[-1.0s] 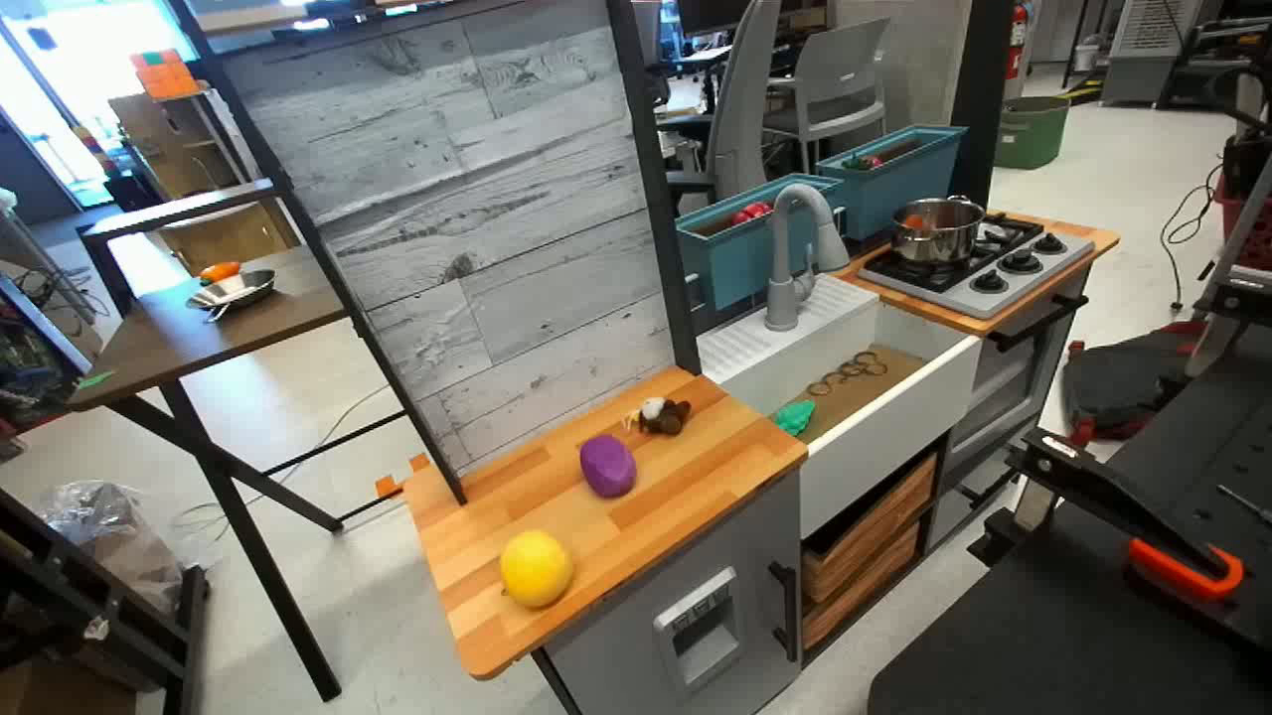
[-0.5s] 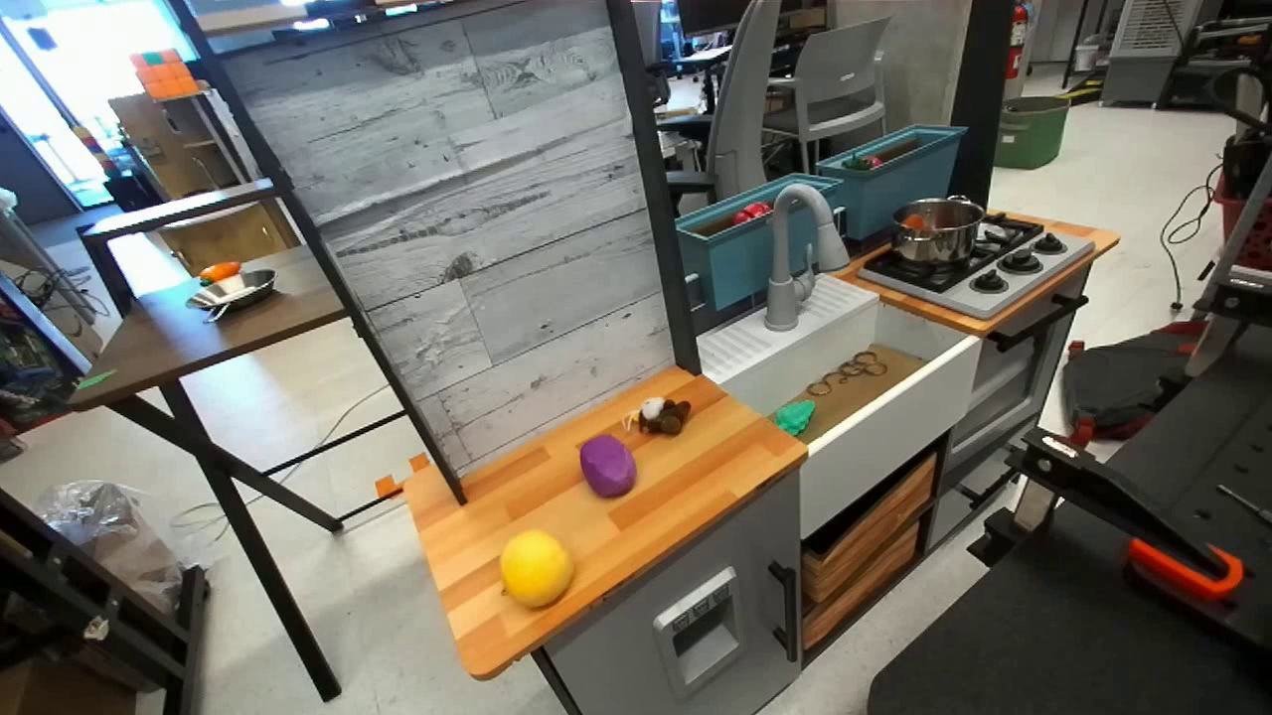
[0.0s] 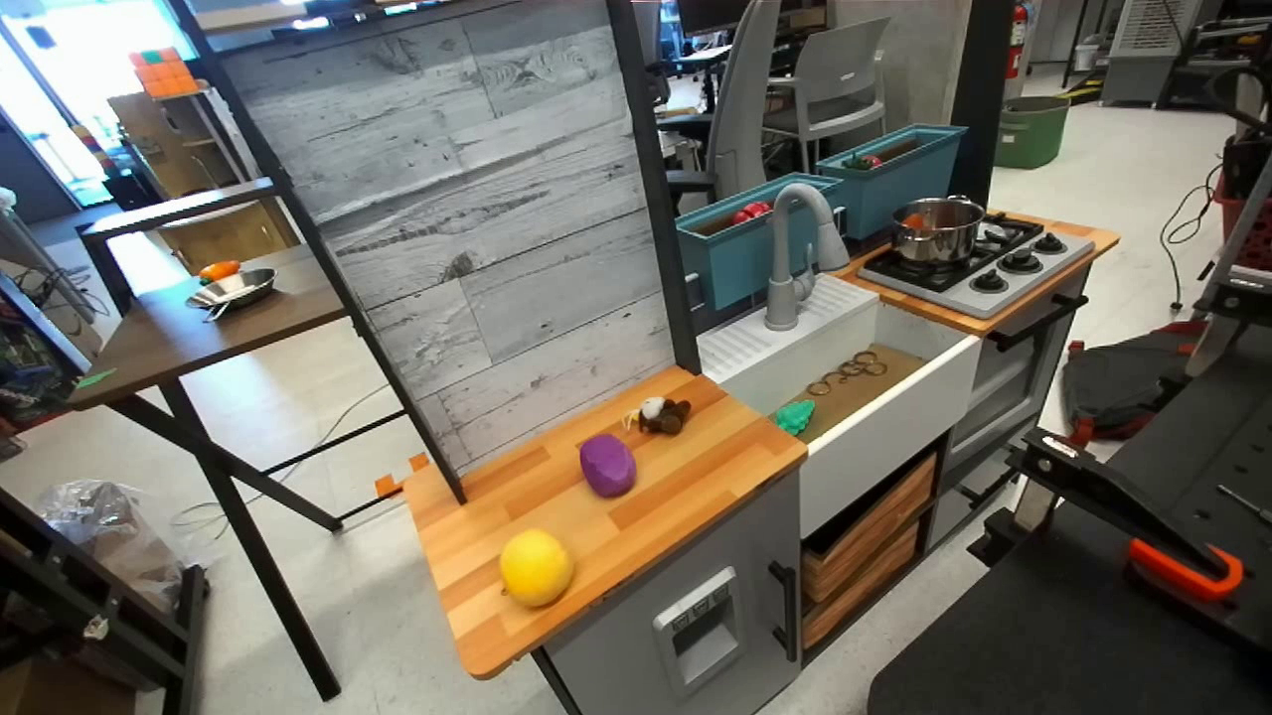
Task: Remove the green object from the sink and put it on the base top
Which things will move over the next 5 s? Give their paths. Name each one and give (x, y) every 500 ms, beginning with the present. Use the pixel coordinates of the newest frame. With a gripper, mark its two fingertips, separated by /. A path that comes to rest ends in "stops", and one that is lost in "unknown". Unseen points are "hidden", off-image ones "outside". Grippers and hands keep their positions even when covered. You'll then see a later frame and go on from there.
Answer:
green cloth-like object: (793, 417) (793, 417) (793, 417) (793, 417) (793, 417) (793, 417) (795, 416) (807, 413) hidden hidden (809, 346)
gripper: outside (1028, 136)/(941, 163) (954, 258)/(876, 287) (891, 334)/(818, 350) (853, 375)/(785, 382) (842, 395)/(777, 399) (845, 408)/(782, 414) (835, 414)/(803, 418) (827, 409)/(819, 410) (826, 389)/(819, 391) (819, 357)/(810, 360)

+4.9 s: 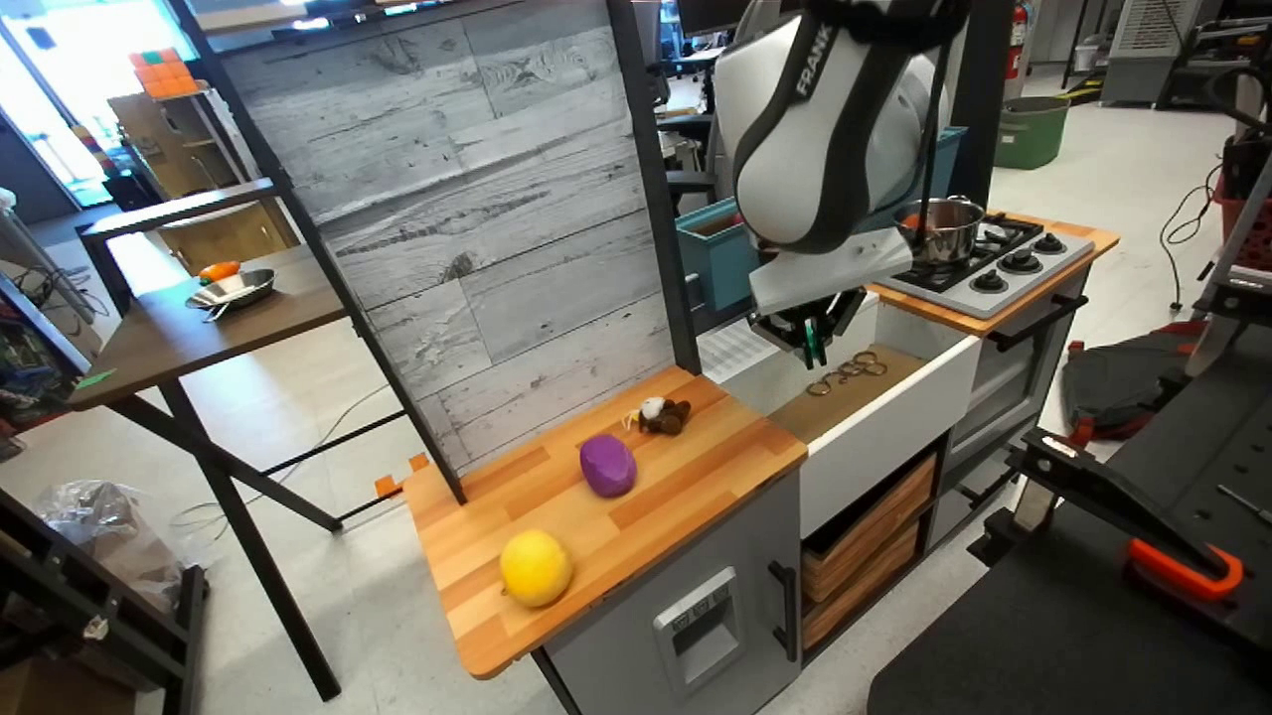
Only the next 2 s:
green cloth-like object: (811, 344) (795, 362) hidden hidden (718, 425)
gripper: (820, 360)/(811, 362) (799, 385)/(789, 388) (786, 452)/(776, 455) (769, 460)/(760, 464) (755, 450)/(726, 461)

